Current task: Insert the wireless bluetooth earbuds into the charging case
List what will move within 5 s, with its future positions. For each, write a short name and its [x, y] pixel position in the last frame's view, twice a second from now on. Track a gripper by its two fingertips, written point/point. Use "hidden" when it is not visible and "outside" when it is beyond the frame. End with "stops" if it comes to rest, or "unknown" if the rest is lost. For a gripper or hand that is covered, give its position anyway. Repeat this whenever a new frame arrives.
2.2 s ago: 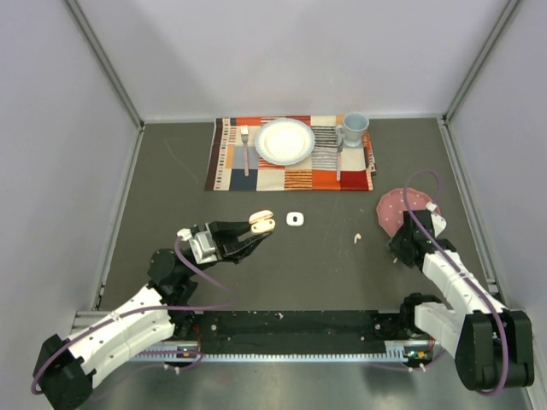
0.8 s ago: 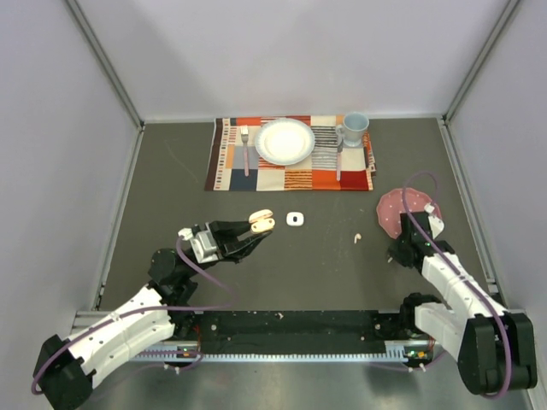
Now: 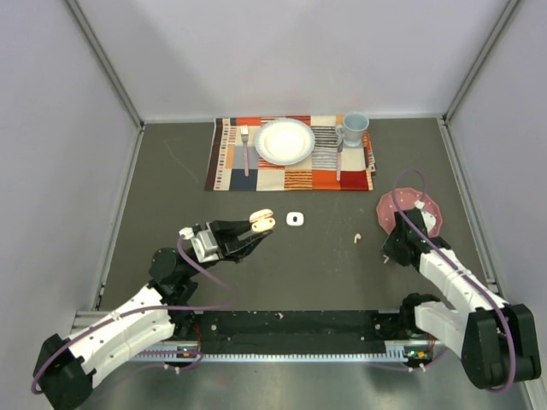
peach earbud: [385, 258] [385, 258] [385, 258] [385, 258] [384, 259] [383, 258] [379, 254] [364, 241] [347, 223] [322, 202] [293, 208]
robot's right gripper: [385, 251]/[392, 256] [385, 251]/[391, 254] [383, 250]/[391, 254] [384, 252]/[389, 255] [384, 253]/[389, 255] [384, 253]/[388, 255] [382, 249]/[384, 250] [366, 234]/[369, 235] [348, 214]/[351, 213] [321, 201]/[325, 199] [291, 208]/[295, 206]

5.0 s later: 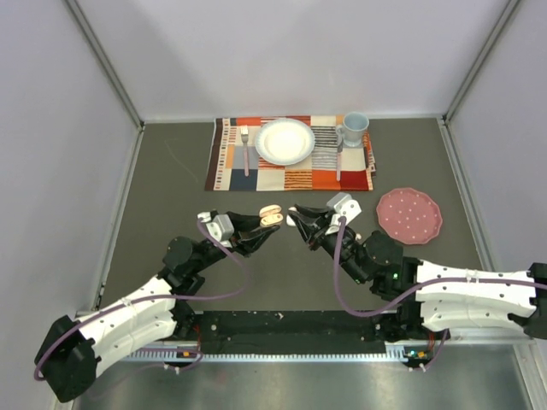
peach earbud: [292, 208] [281, 209] [276, 211] [274, 211] stops
robot's right gripper: [290, 208]/[294, 206] [280, 209]/[283, 206] [274, 210]/[277, 207] [274, 209]/[277, 206] [274, 210]/[277, 207] [273, 212]/[276, 209] stops

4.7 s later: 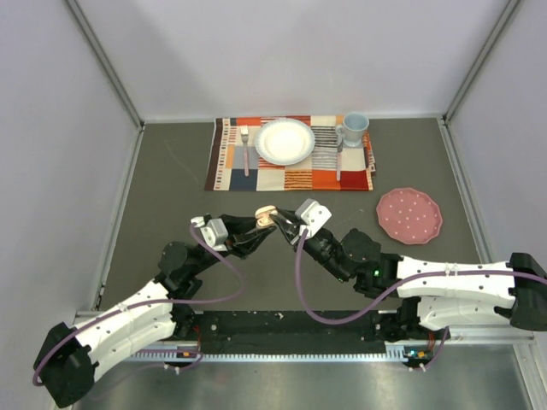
robot's right gripper: [272, 213]/[275, 209] [272, 217]/[275, 214] [269, 221]/[279, 210] [281, 215]/[305, 193] [301, 206]/[325, 192] [278, 219]/[300, 202] [278, 217]/[299, 201] [279, 213]/[301, 197] [278, 212]/[300, 197] [279, 212]/[300, 196] [274, 213]/[295, 197]

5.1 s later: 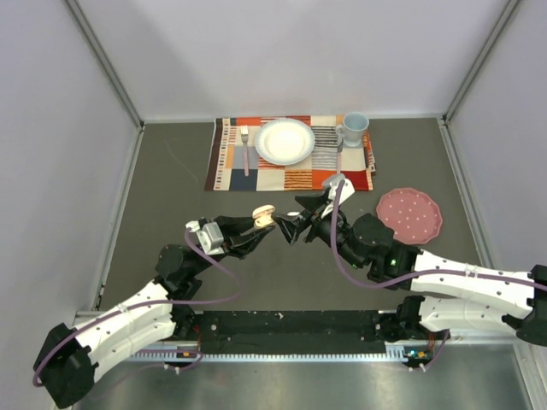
robot's right gripper: [273, 213]/[295, 197] [300, 196]/[327, 188] [350, 202]/[376, 216] [352, 217]/[376, 233] [341, 217]/[368, 230] [343, 222]/[366, 234] [349, 218]/[375, 232] [351, 227]/[366, 236] [355, 234]/[364, 239] stops

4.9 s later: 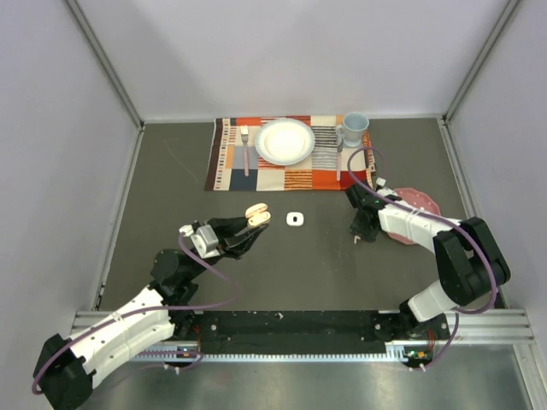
peach earbud: [357, 238] [357, 238] [357, 239] [356, 235] [353, 226] [345, 210] [334, 201] [315, 202] [297, 203] [284, 207] [271, 211]
robot's right gripper: [357, 233]/[363, 237] [358, 234]/[363, 237] [359, 234]/[362, 236] [358, 233]/[361, 235] [358, 221]/[360, 223] [350, 202]/[353, 203] [336, 192]/[338, 192] [310, 201]/[312, 199] [294, 203]/[297, 201] [286, 203]/[288, 201] [273, 208]/[275, 206]

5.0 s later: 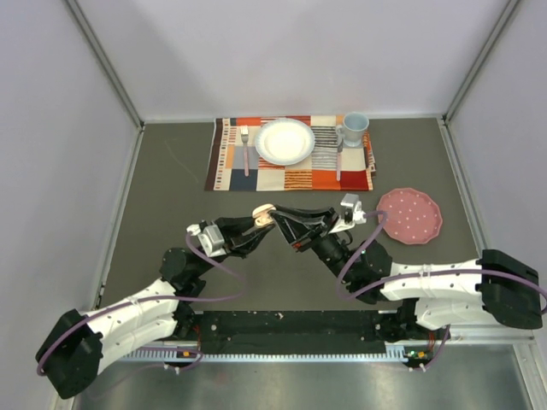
peach charging case: [264, 215] [262, 214] [262, 214] [262, 214] [262, 215] [262, 215] [261, 215] [260, 214] [259, 214] [254, 213] [254, 202]
peach earbud: [270, 218] hidden hidden hidden hidden hidden hidden hidden hidden [260, 214] [261, 203]
peach earbud: [270, 211] [263, 213] [260, 214] [258, 215] [258, 215] [256, 216] [256, 216] [256, 218] [256, 220] [251, 218] [251, 208]
robot's left gripper: [269, 215]/[274, 223] [268, 213]/[273, 222] [268, 213]/[273, 222] [268, 214]/[272, 222] [267, 215]/[272, 222] [266, 215]/[271, 222] [266, 214]/[271, 222] [264, 214]/[269, 221] [264, 214]/[269, 221] [258, 212]/[264, 219] [261, 204]/[266, 212]
robot's right gripper: [272, 208]/[274, 206] [265, 210]/[267, 208] [262, 212]/[264, 210] [260, 212]/[262, 210] [260, 212]/[262, 210] [258, 213]/[260, 211] [258, 214]/[261, 212] [257, 209]/[265, 202] [263, 206]/[278, 194] [277, 158]/[310, 150] [302, 172]/[330, 171]

